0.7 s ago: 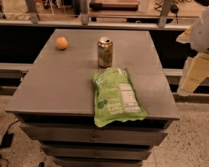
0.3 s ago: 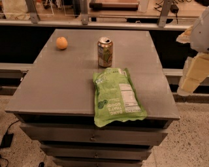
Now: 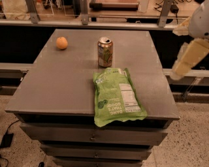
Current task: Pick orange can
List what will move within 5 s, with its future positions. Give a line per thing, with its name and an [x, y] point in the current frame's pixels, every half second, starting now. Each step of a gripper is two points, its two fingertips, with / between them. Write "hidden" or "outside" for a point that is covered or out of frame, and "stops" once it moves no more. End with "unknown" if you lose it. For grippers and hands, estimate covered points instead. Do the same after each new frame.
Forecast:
robot gripper: [174, 77]/[174, 32] [150, 48]/[159, 10] [135, 31]/[149, 0] [129, 34]/[143, 2] [124, 37]/[137, 5] [118, 40]/[132, 9] [112, 44]/[125, 15] [106, 49]/[118, 21] [103, 54]/[112, 28] [101, 54]/[108, 31] [100, 49]/[103, 36]

